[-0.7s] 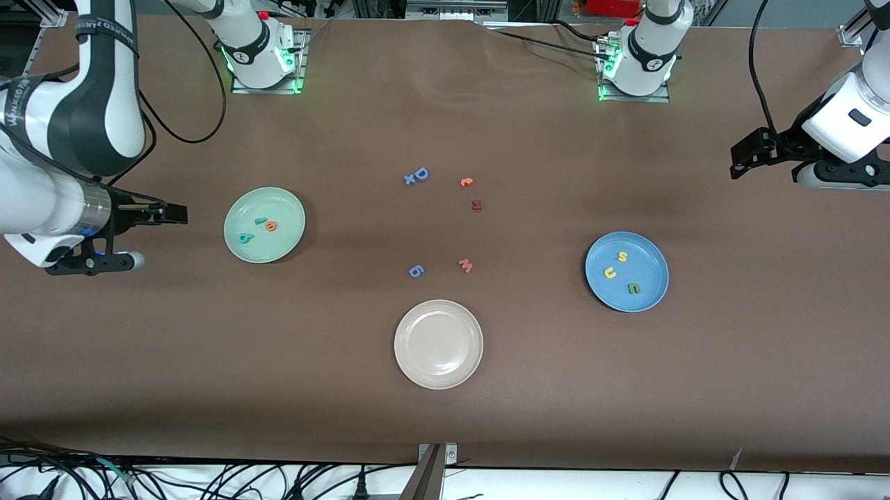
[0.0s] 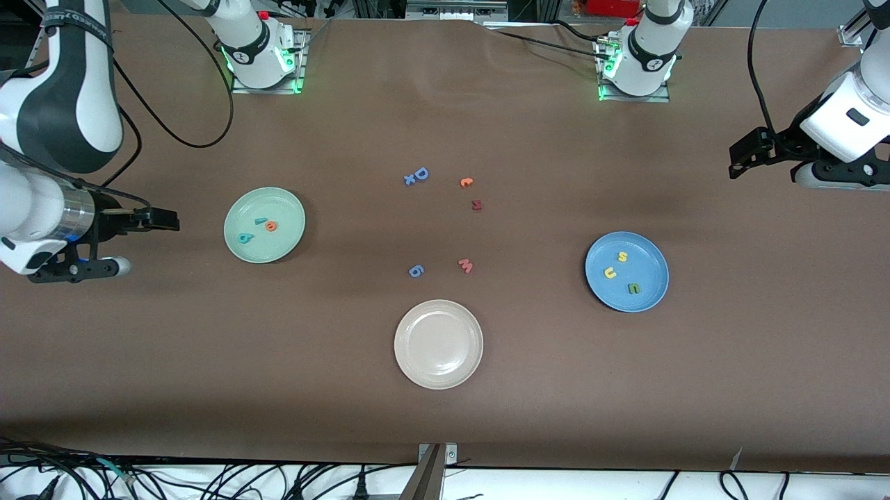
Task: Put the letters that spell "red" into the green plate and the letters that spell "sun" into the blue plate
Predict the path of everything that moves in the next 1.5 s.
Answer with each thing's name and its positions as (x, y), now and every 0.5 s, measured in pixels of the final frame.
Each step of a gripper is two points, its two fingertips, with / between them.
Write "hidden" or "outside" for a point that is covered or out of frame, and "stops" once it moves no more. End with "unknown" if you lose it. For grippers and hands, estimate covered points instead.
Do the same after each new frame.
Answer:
robot's right gripper: (129, 230)/(177, 226) (101, 231)/(152, 226) (112, 237)/(163, 232) (112, 234)/(162, 233)

